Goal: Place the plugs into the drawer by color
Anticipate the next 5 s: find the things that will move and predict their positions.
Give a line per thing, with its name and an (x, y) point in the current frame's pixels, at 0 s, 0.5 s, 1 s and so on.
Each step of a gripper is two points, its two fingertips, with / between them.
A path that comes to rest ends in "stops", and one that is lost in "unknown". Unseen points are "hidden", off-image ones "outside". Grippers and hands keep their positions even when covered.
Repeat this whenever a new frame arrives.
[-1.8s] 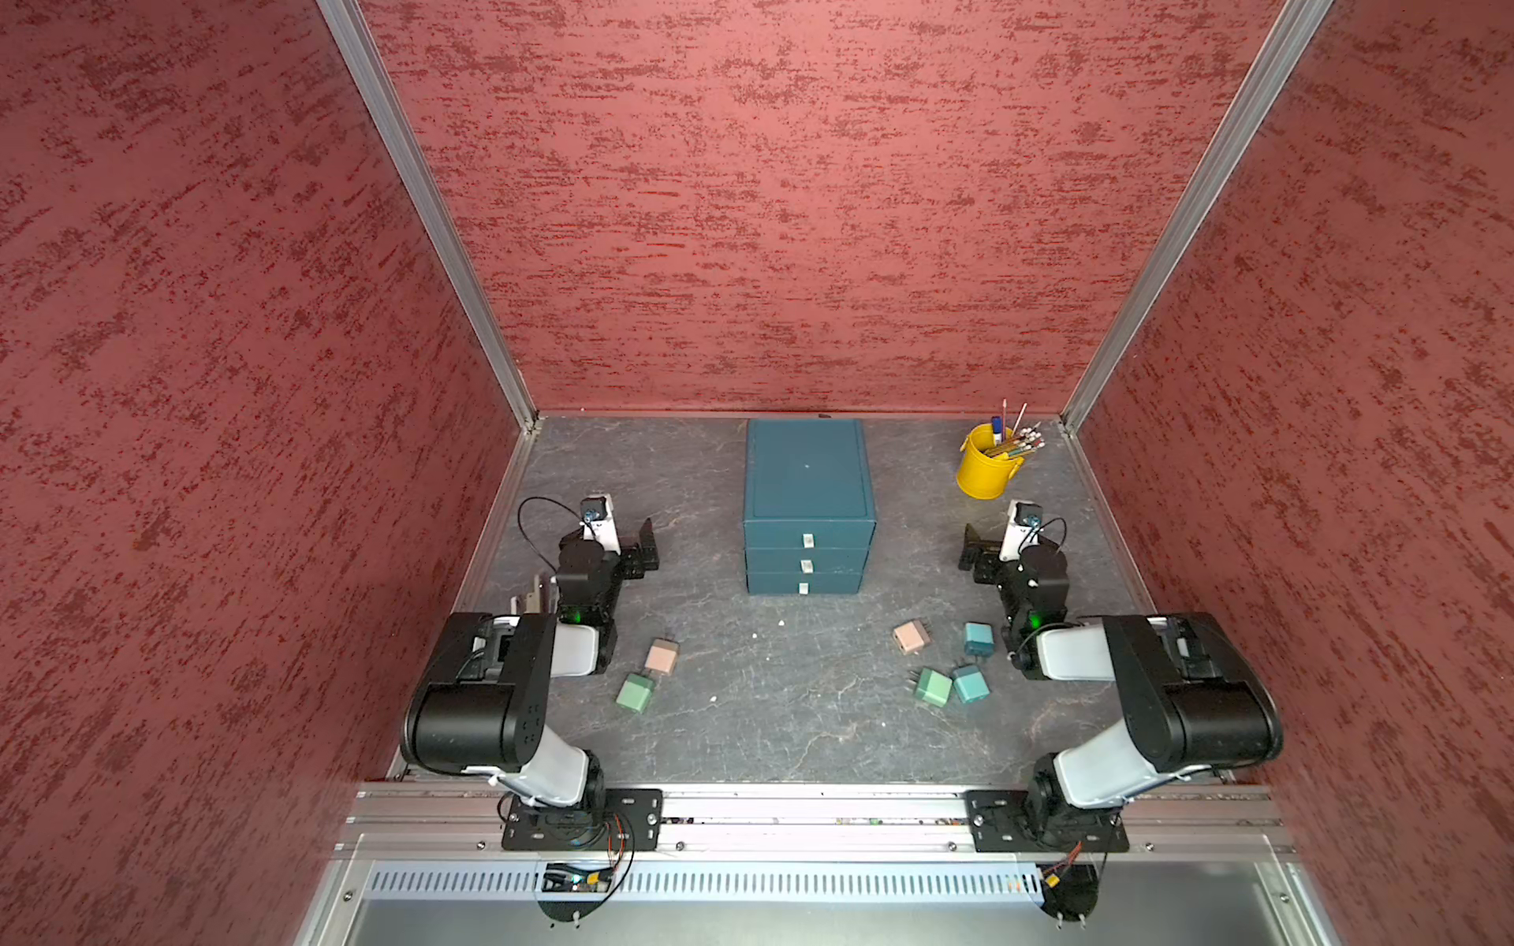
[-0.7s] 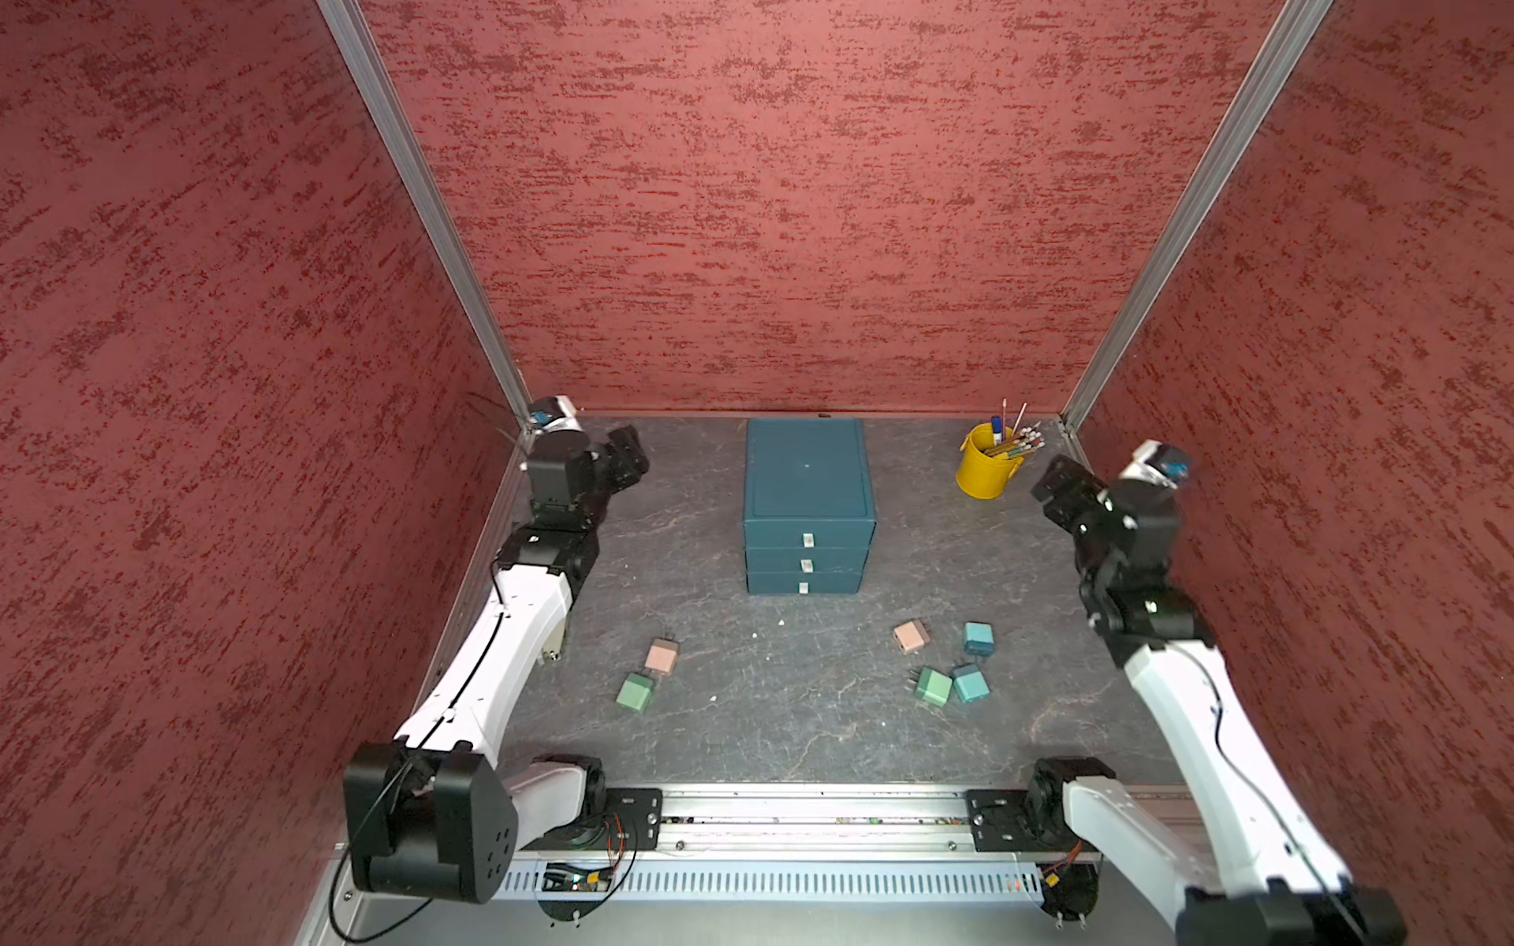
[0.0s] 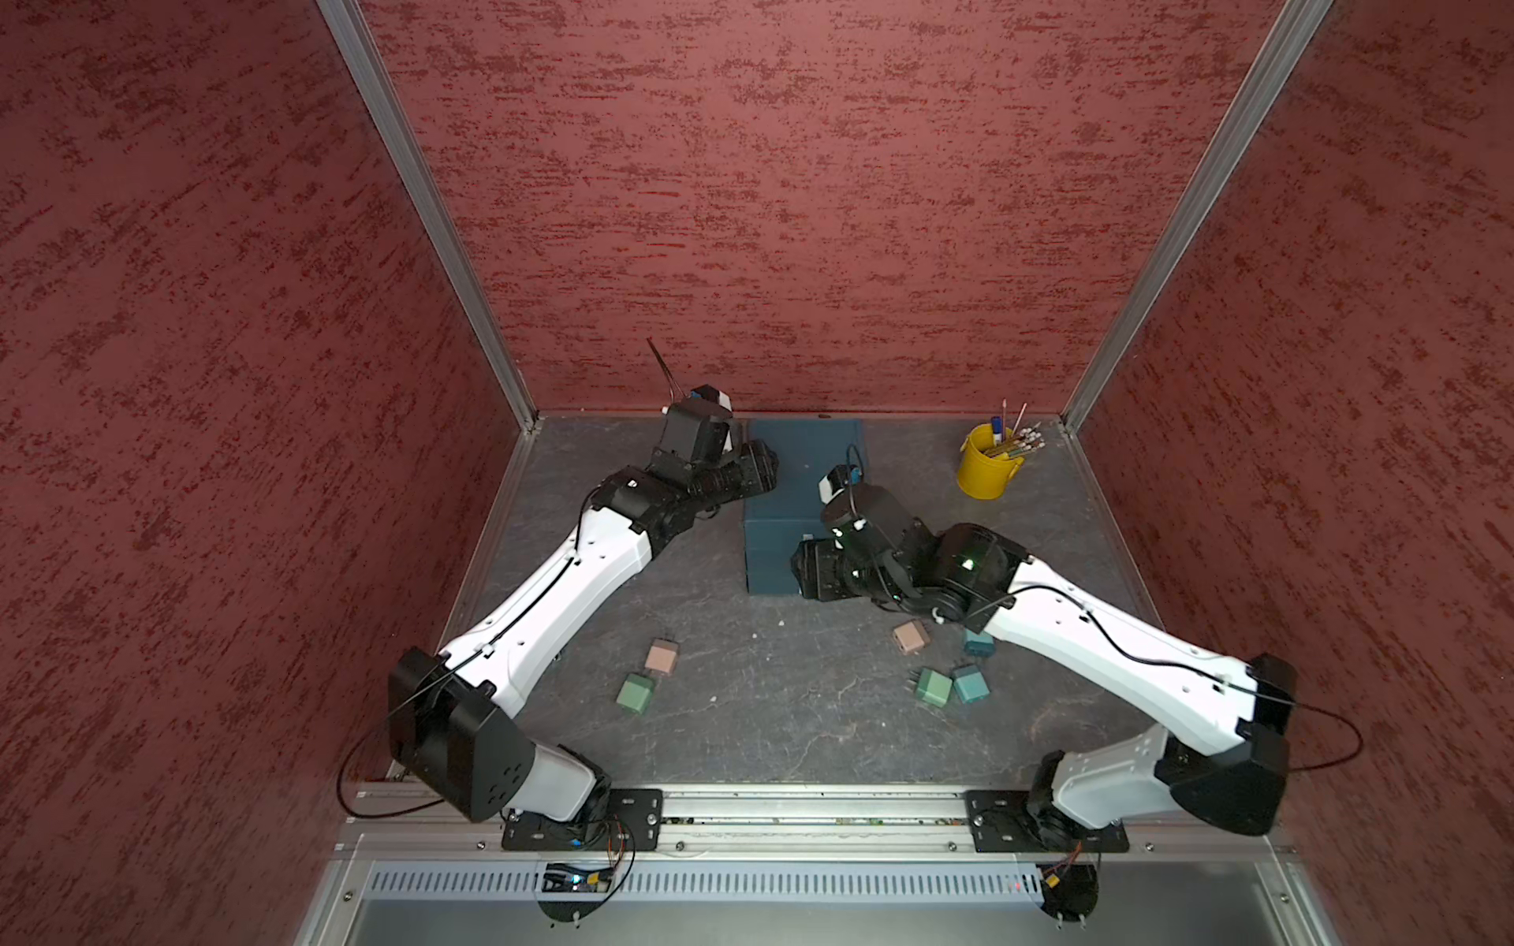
teal drawer with pull tab: (809, 527) (809, 527) (809, 527) (809, 523) (809, 529) (812, 547) (814, 558) stops
robot's left gripper: (743, 469)/(777, 461) (741, 503)/(772, 495) (744, 499)/(769, 492) (748, 484)/(769, 478) (749, 479)/(766, 473) (747, 477)/(761, 470) (747, 477)/(761, 470) (746, 479)/(760, 471) (746, 485)/(760, 477) (741, 488)/(756, 479) (732, 481)/(750, 471)
robot's right gripper: (794, 560)/(835, 555) (793, 550)/(825, 550) (799, 543)/(815, 543) (809, 534)/(813, 535) (809, 551)/(813, 551) (815, 597)/(818, 597) (815, 609)/(820, 608) (824, 595)/(871, 582) (937, 584)/(979, 595) (906, 611)/(946, 630) (899, 618)/(934, 638)

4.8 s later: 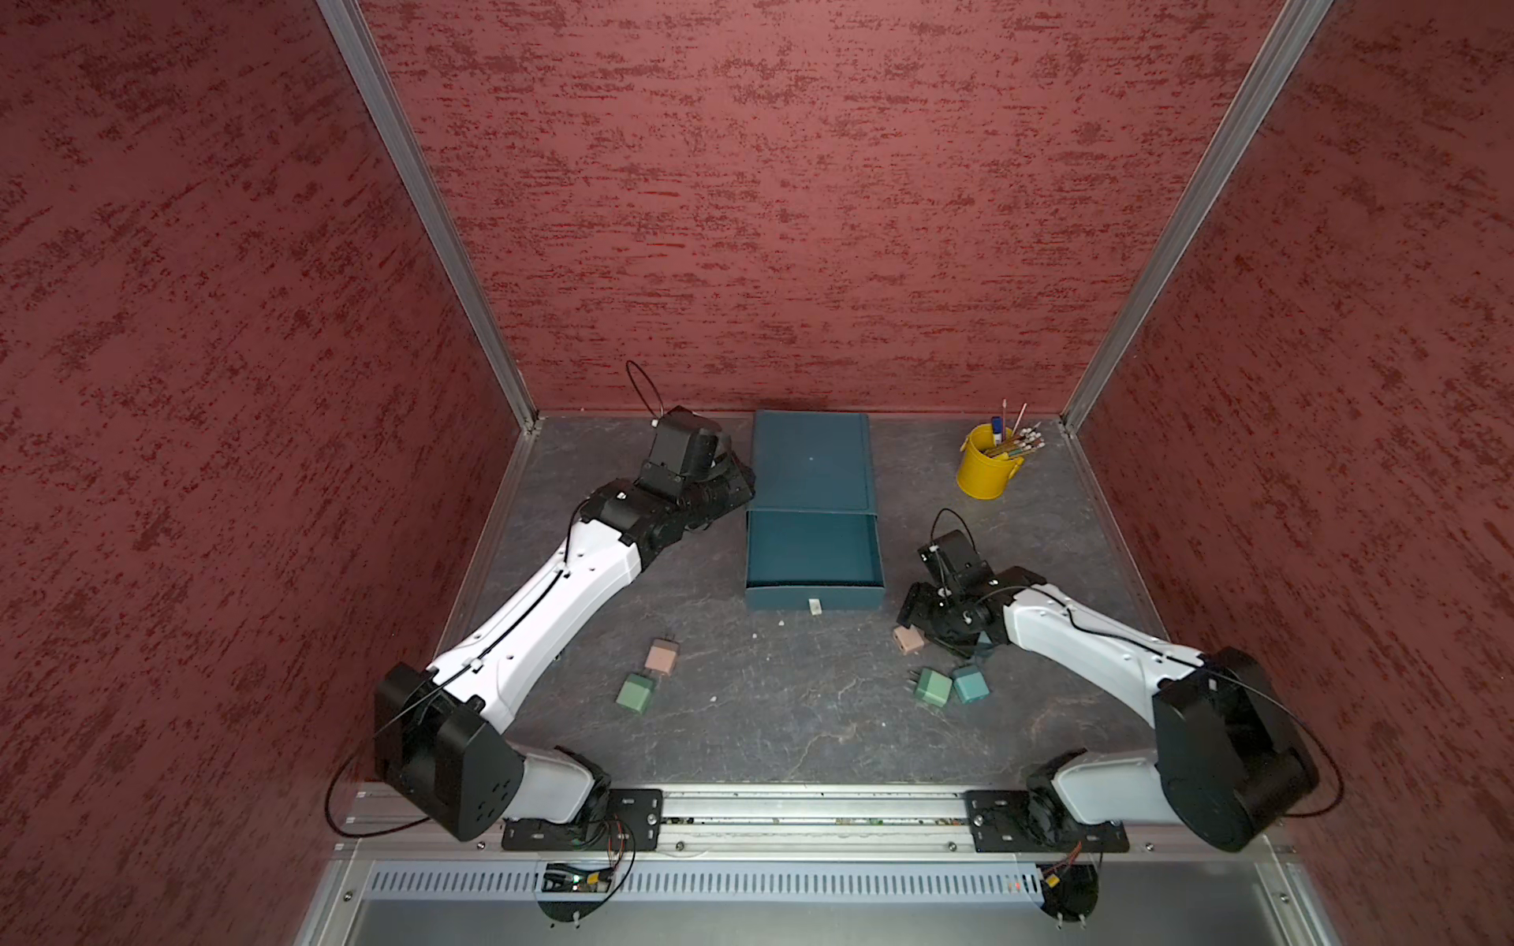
pink plug: (908, 636) (904, 639) (906, 640) (908, 643) hidden hidden (828, 565) stops
robot's left gripper: (737, 484)/(753, 475) (726, 484)/(744, 473) (709, 512)/(729, 502) (675, 535)/(696, 523) (649, 597)/(675, 580) (636, 644)/(676, 623) (644, 655)/(685, 635) (646, 665)/(687, 647) (641, 656)/(682, 639) (653, 656)/(686, 643) (659, 653)/(684, 644)
robot's right gripper: (901, 616)/(938, 636) (896, 618)/(927, 637) (895, 626)/(927, 643) (901, 631)/(924, 643) (927, 515)/(955, 524) (807, 533)/(836, 528) (802, 535)/(853, 526) (888, 554)/(925, 550) (929, 581)/(965, 586) (933, 602)/(964, 610) (932, 599)/(962, 607)

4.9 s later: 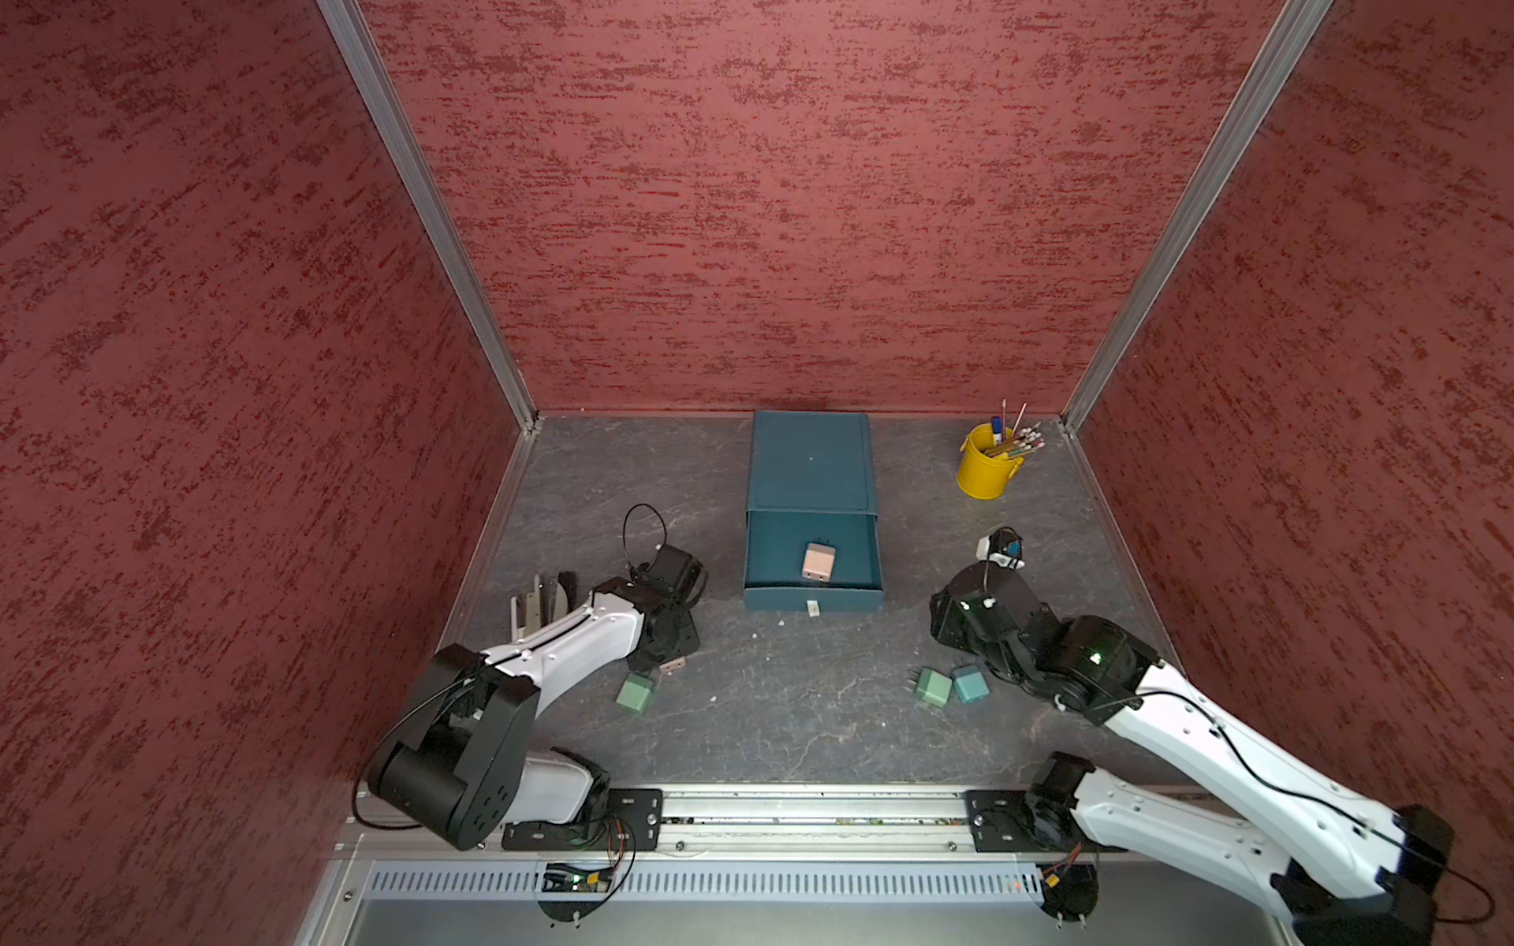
teal drawer with pull tab: (814, 561) (814, 561) (814, 561) (814, 561) (814, 561) (814, 561) (814, 561) (812, 547) (811, 529) stops
pink plug: (818, 563) (818, 563) (818, 563) (818, 563) (823, 563) (823, 563) (823, 561) (821, 538) (821, 518) hidden hidden
pink plug: (669, 657) hidden hidden hidden (775, 575) (766, 577) (764, 577) (764, 553) (764, 530) hidden hidden
robot's left gripper: (659, 654)/(684, 644) (663, 591)/(689, 580) (741, 516)/(771, 514) (787, 539)/(816, 541) (776, 532)/(822, 534) (721, 470)/(765, 461) (737, 491)/(771, 485) (742, 493)/(771, 487) stops
robot's right gripper: (933, 600)/(962, 608) (927, 594)/(953, 597) (914, 600)/(937, 600) (909, 611)/(930, 609) (886, 619)/(912, 612) (830, 654)/(861, 634) (802, 628)/(845, 609) (785, 599)/(836, 578) (784, 560)/(838, 544) (785, 538)/(839, 527) (784, 534)/(837, 523)

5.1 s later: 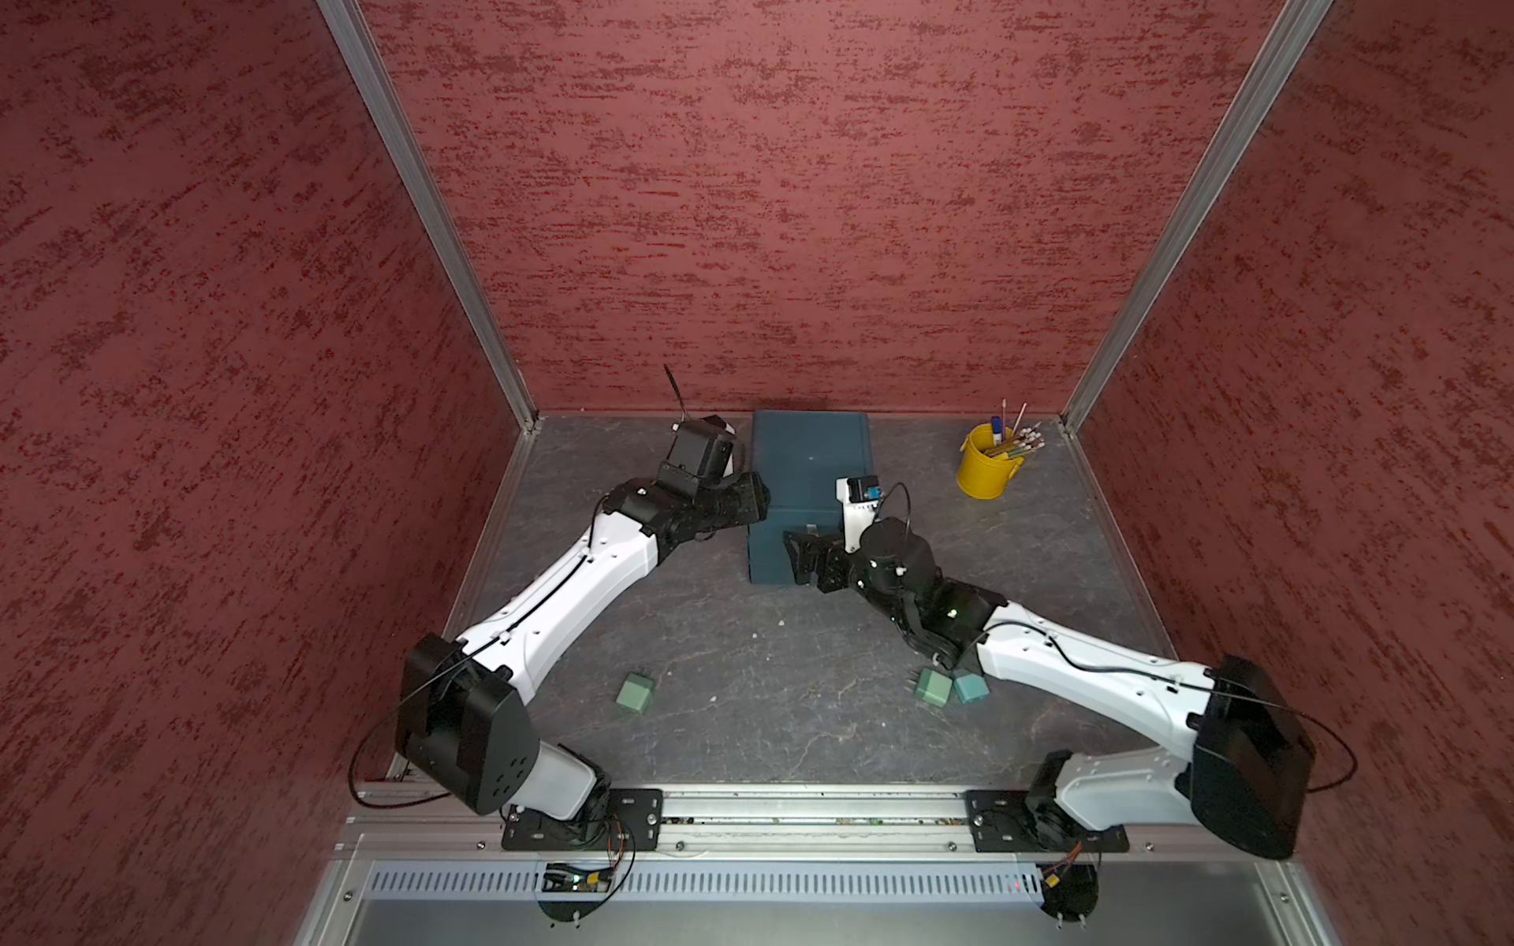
teal drawer with pull tab: (809, 549) (809, 546) (809, 546) (809, 546) (809, 546) (809, 546) (809, 546) (805, 557) (804, 570) stops
robot's right gripper: (787, 532)/(840, 522) (806, 539)/(852, 531) (851, 579)/(875, 585) (809, 566)/(826, 572) (804, 560)/(815, 566) (808, 551)/(816, 556) (811, 551)/(812, 551) (804, 587)/(804, 587) (802, 612)/(802, 612) (812, 629)/(812, 629) (805, 616)/(840, 616)

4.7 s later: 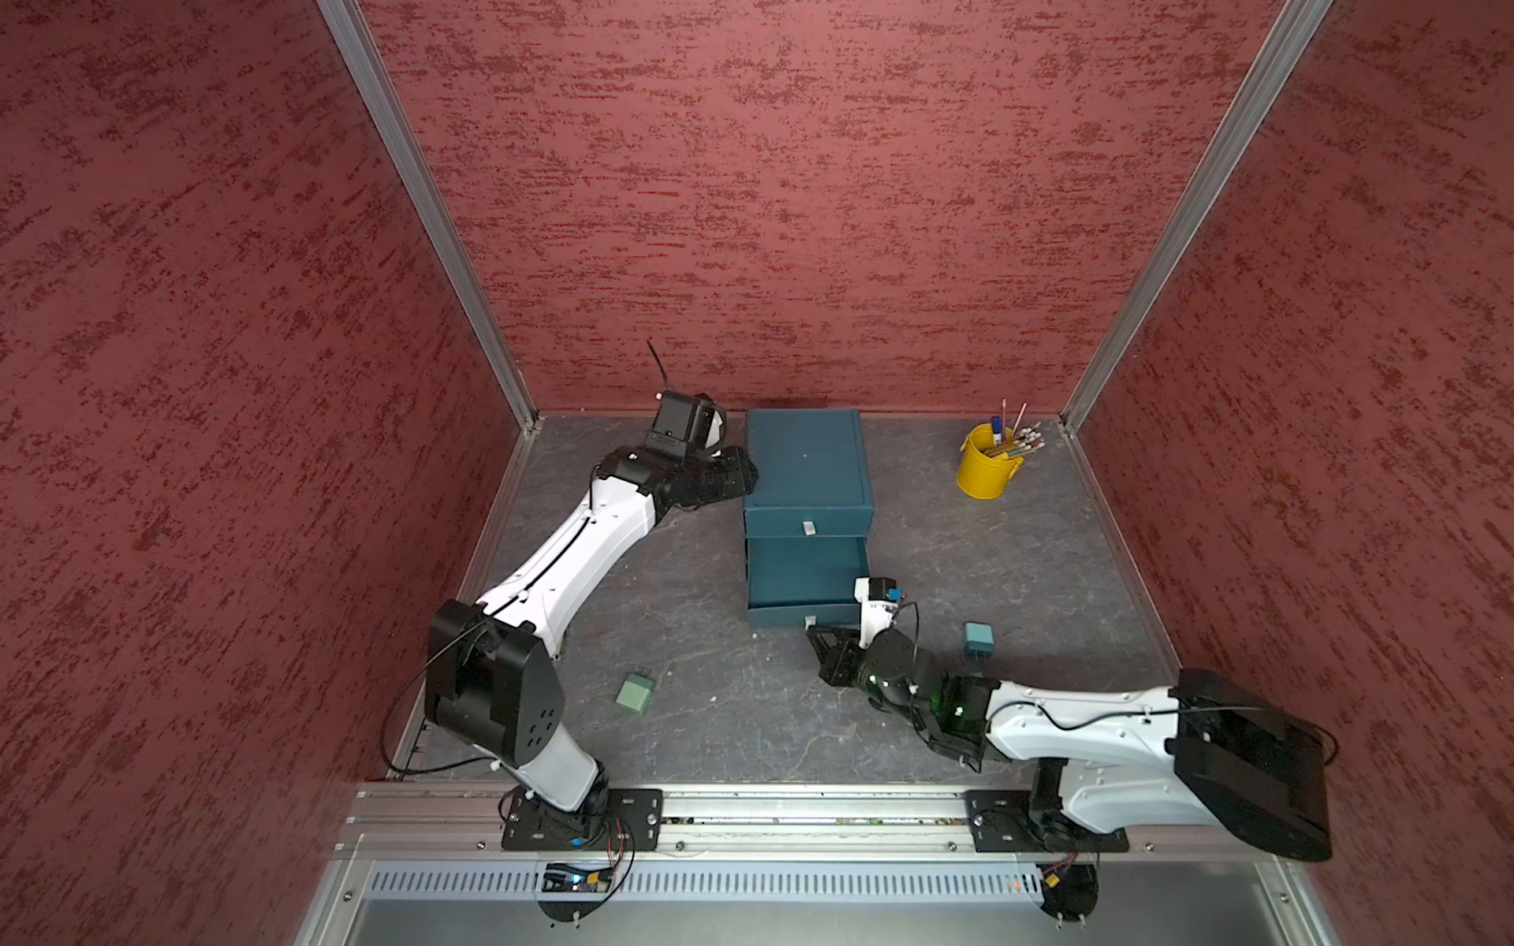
teal plug: (977, 639) hidden (977, 639) (977, 641) (976, 644) (975, 644) (944, 624) (868, 582) (845, 584) stops
robot's right gripper: (808, 631)/(811, 631) (850, 593)/(890, 595) (976, 593)/(1021, 612) (971, 628)/(1006, 647) (965, 627)/(994, 641) (964, 627)/(988, 640) (962, 587)/(988, 598) (859, 576)/(885, 574) (831, 580)/(869, 577) (921, 578)/(980, 587) (960, 667)/(1011, 682)

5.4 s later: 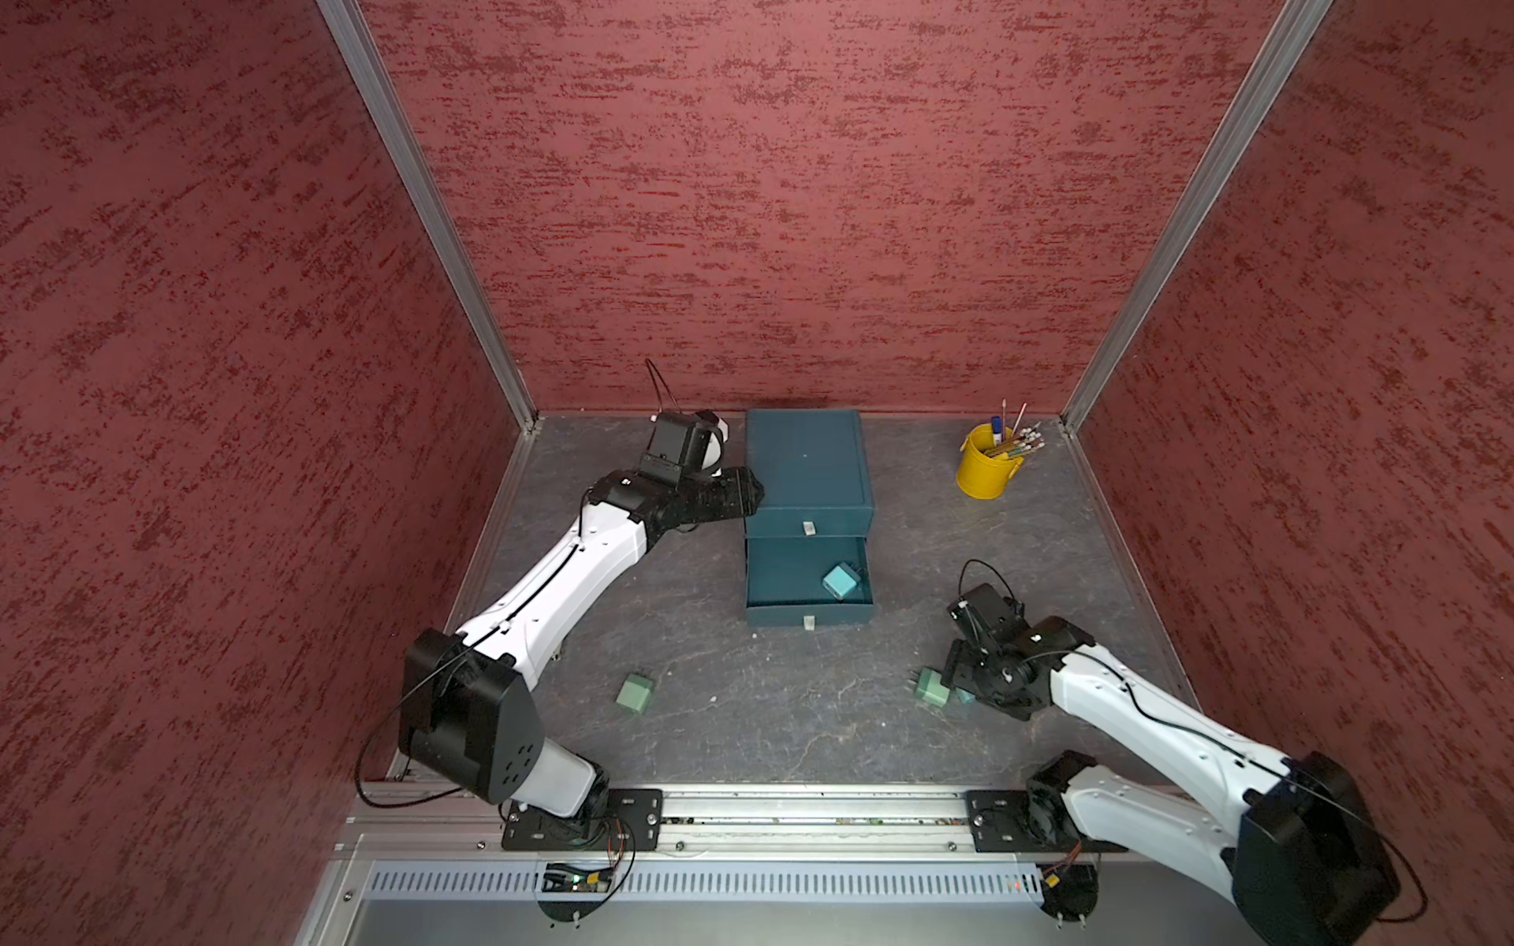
teal drawer with pull tab: (809, 579) (809, 579) (809, 579) (809, 579) (809, 579) (809, 579) (809, 579) (809, 579) (809, 569) (807, 551) (807, 546)
teal plug: (970, 686) (974, 689) (977, 693) hidden (907, 580) (832, 578) (819, 592) (821, 595) (821, 582) hidden hidden
robot's right gripper: (951, 675)/(997, 695) (960, 672)/(999, 693) (959, 681)/(990, 697) (964, 642)/(991, 655) (879, 570)/(905, 570) (820, 572)/(848, 569) (807, 584)/(856, 576) (791, 653)/(844, 636) (768, 621)/(821, 605) (759, 569)/(812, 554) (756, 553)/(811, 539)

